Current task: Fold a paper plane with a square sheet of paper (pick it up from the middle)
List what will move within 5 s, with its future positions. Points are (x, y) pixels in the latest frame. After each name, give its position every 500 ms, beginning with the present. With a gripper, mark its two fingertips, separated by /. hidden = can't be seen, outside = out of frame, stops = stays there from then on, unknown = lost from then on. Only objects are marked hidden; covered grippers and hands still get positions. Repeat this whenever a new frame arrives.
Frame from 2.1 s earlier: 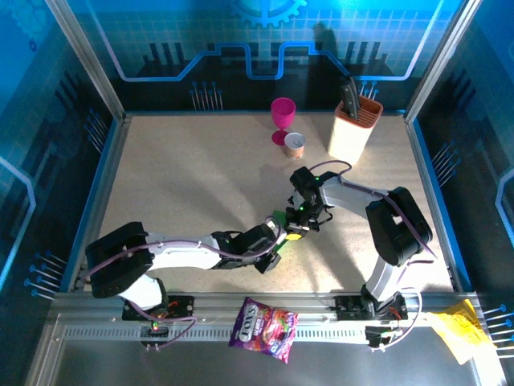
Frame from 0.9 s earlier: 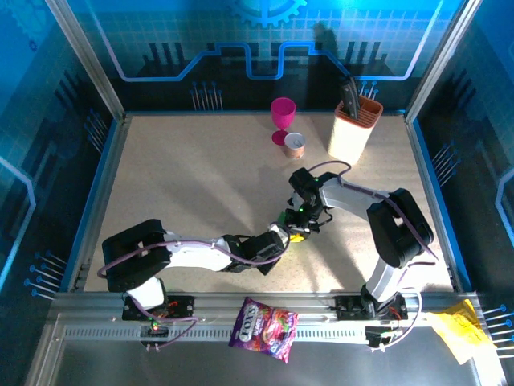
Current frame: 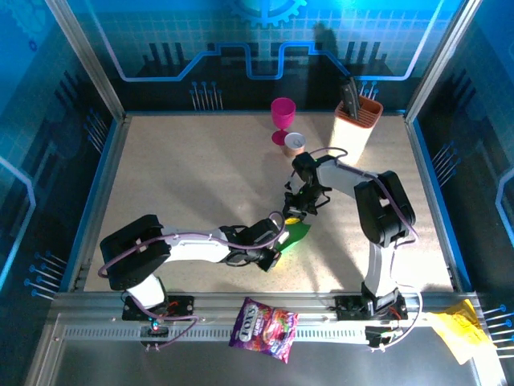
robot's right gripper: (286, 223)/(286, 223) (286, 228)/(286, 228) (286, 229)/(286, 229) (283, 222)/(284, 222) (282, 235)/(282, 235) (282, 238)/(282, 238) (281, 239)/(281, 239) (281, 239)/(281, 239) (281, 239)/(281, 239) (273, 208)/(278, 209) (288, 247)/(288, 247)

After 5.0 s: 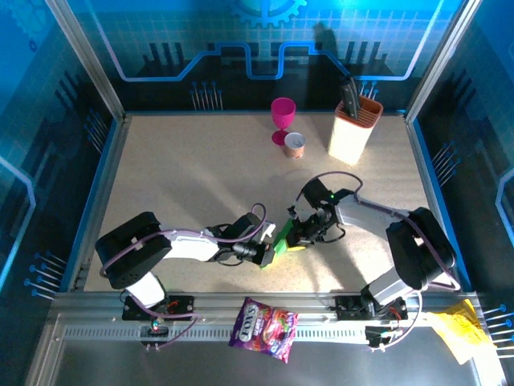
robot's right gripper: (288, 248)/(288, 248) (282, 245)/(282, 245) (281, 244)/(281, 244) (282, 249)/(282, 249) (279, 246)/(279, 246) stops

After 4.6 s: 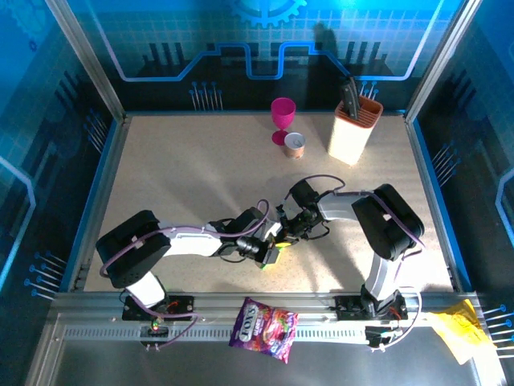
robot's left gripper: (277, 258)/(278, 259) (274, 260)/(274, 260) (268, 263)/(269, 263) (260, 270)/(260, 270) (272, 259)/(272, 259) (270, 264)/(270, 264) stops
robot's right gripper: (276, 247)/(276, 247) (276, 247)/(276, 247) (276, 248)/(276, 248) (276, 248)/(276, 248) (276, 248)/(276, 248) (275, 247)/(276, 247) (274, 229)/(275, 229) (284, 248)/(284, 248) (274, 252)/(274, 252) stops

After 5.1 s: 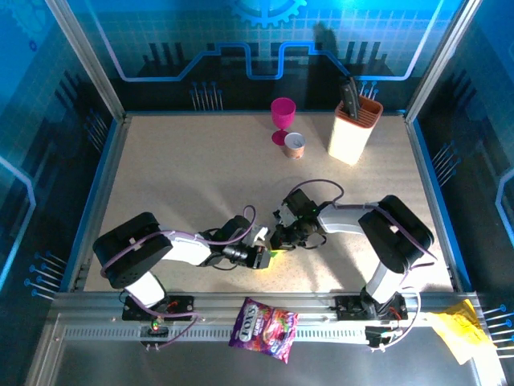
green paper plane: (277, 239) (278, 239) (282, 235) (289, 225) (283, 228) (272, 236) stops
robot's left gripper: (271, 264)/(271, 264) (271, 264)/(272, 264) (272, 263)/(273, 263) (272, 263)/(273, 263) (277, 249)/(277, 249) (273, 245)/(274, 245) (272, 247)/(272, 247) (272, 247)/(273, 247) (273, 246)/(273, 246) (261, 206)/(268, 205) (252, 230)/(259, 229)
robot's right gripper: (273, 249)/(273, 249) (279, 240)/(280, 240) (289, 232)/(289, 232) (300, 220)/(300, 220) (289, 224)/(289, 224) (278, 231)/(278, 231) (275, 227)/(281, 229) (284, 216)/(291, 221) (304, 203)/(312, 210) (302, 226)/(302, 226) (291, 241)/(291, 241)

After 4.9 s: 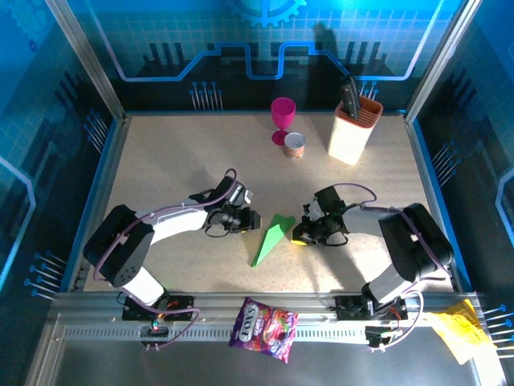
green paper plane: (272, 236) (275, 239) (278, 241) (282, 241) (281, 240) (274, 236) (267, 231) (259, 227) stops
robot's left gripper: (253, 227)/(259, 226) (259, 239)/(266, 239) (270, 248)/(276, 248) (278, 244)/(283, 244) (280, 242)/(285, 242) (283, 238)/(284, 238) (259, 220)/(260, 221) (254, 228)/(260, 230) (253, 232)/(268, 236) stops
robot's right gripper: (292, 241)/(292, 241) (290, 241)/(290, 241) (290, 242)/(290, 242) (290, 242)/(290, 242) (290, 242)/(290, 242) (290, 241)/(290, 241) (300, 233)/(300, 233) (303, 240)/(304, 240) stops

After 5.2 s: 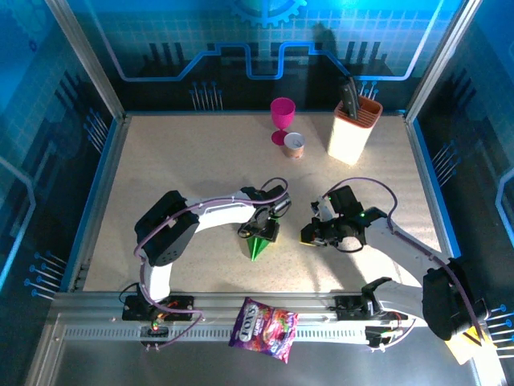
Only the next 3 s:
robot's left gripper: (251, 232)/(269, 237) (257, 225)/(274, 230) (251, 192)/(277, 197) (166, 177)/(197, 174) (151, 191)/(180, 186) (169, 180)/(196, 180) (170, 179)/(196, 179)
robot's right gripper: (300, 240)/(300, 240) (300, 240)/(300, 240) (296, 225)/(312, 230) (343, 190)/(370, 201) (344, 182)/(371, 185) (335, 182)/(362, 180) (335, 178)/(362, 176)

